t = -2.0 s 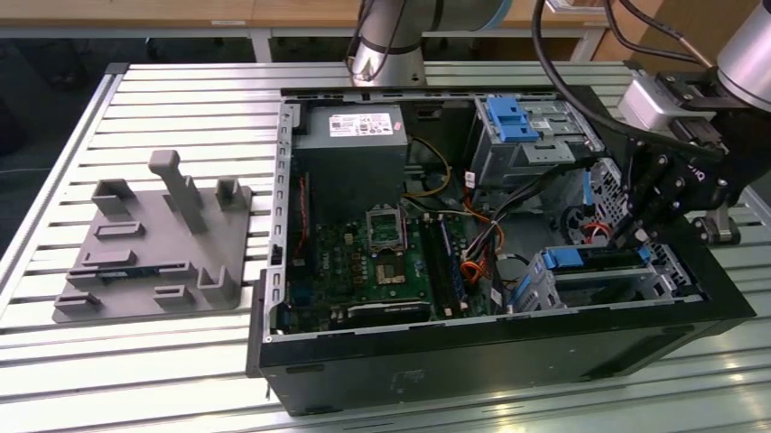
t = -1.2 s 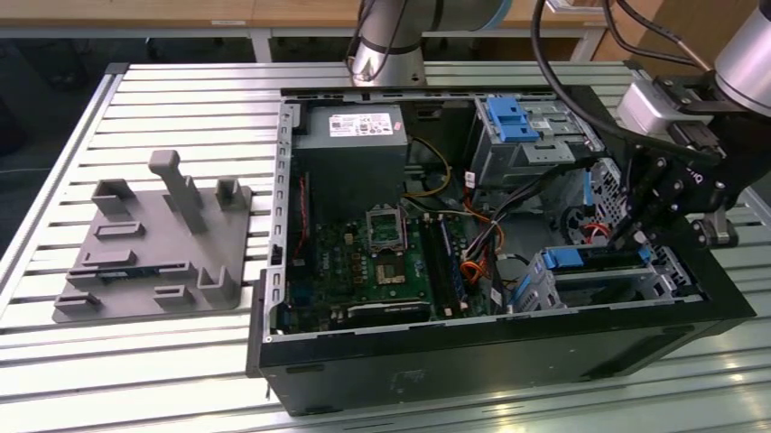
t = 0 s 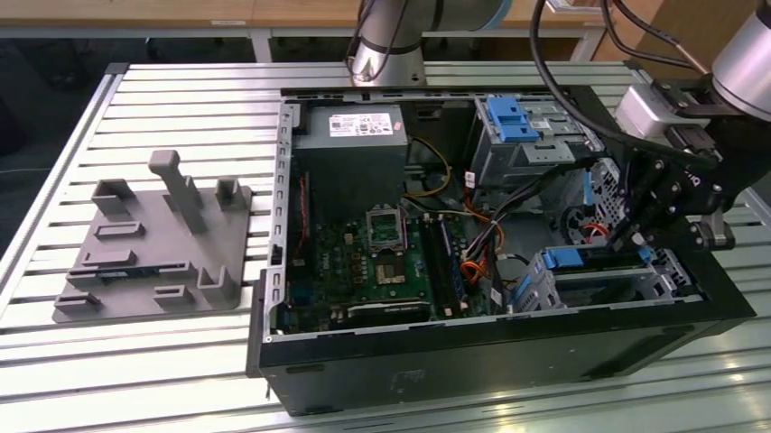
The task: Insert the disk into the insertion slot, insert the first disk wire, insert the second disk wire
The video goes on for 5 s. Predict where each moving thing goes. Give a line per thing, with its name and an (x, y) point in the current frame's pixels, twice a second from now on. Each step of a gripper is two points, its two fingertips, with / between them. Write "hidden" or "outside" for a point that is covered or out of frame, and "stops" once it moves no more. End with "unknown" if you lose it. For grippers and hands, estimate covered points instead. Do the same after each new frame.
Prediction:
gripper: (617, 245)/(621, 251) (616, 247)/(619, 253) (615, 249)/(618, 254) (612, 244)/(621, 260) (615, 231)/(629, 257) (622, 218)/(638, 245) (632, 203)/(649, 229) stops

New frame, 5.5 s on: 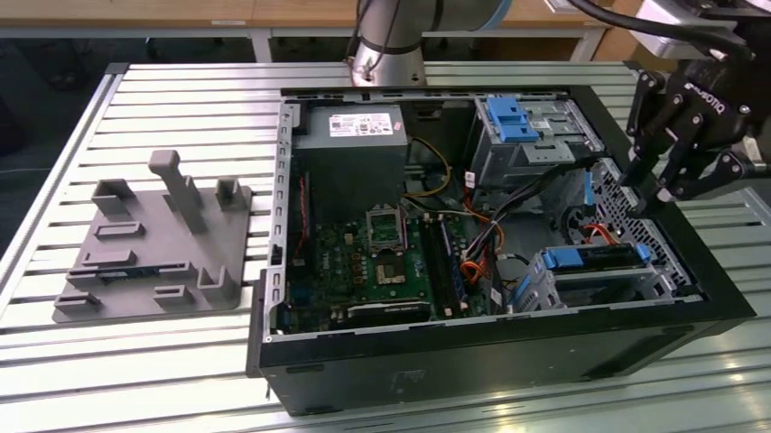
gripper: (627, 189)/(644, 213) (620, 178)/(636, 201) (612, 171)/(628, 191) (607, 173)/(624, 192) (594, 172)/(610, 190) (583, 173)/(599, 190) (580, 178)/(598, 194) (580, 183)/(598, 198) (581, 188)/(600, 203) (584, 194)/(604, 207) (581, 195)/(600, 208)

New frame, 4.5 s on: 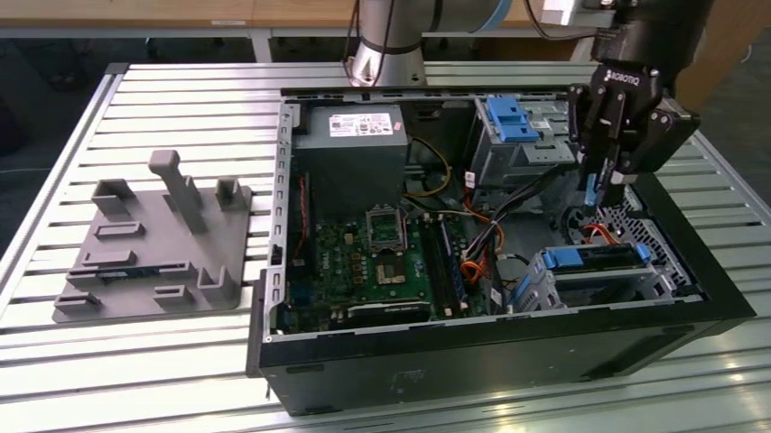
gripper: (584, 194)/(604, 207) (581, 195)/(600, 208) (579, 196)/(597, 209) (576, 197)/(594, 210) (576, 198)/(593, 210) (576, 200)/(594, 212) stops

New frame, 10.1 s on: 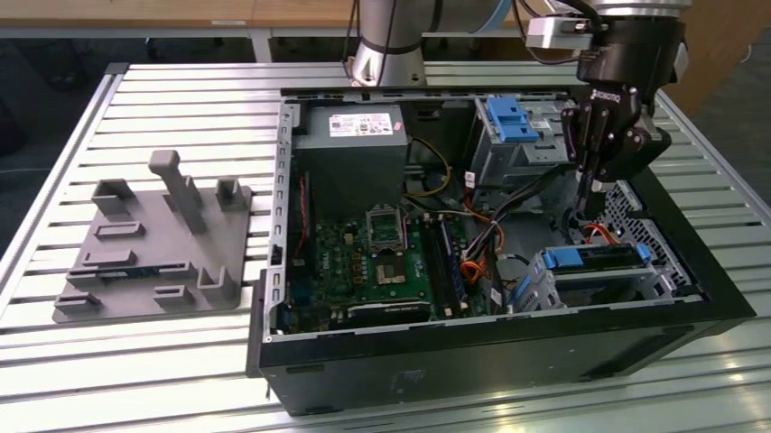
blue disk wire with black connector: (588, 200) (588, 200) (588, 201) (589, 203) (590, 205) (591, 208) (592, 210) (592, 212) (594, 214) stops
gripper: (584, 213)/(587, 214) (583, 212)/(586, 214) (585, 213)/(588, 216) (586, 216)/(588, 219) (587, 219)/(589, 221) (587, 220)/(589, 222) (587, 221)/(590, 224) (589, 223)/(591, 226) (590, 225)/(592, 228) (592, 230)/(595, 233) (593, 232)/(596, 236)

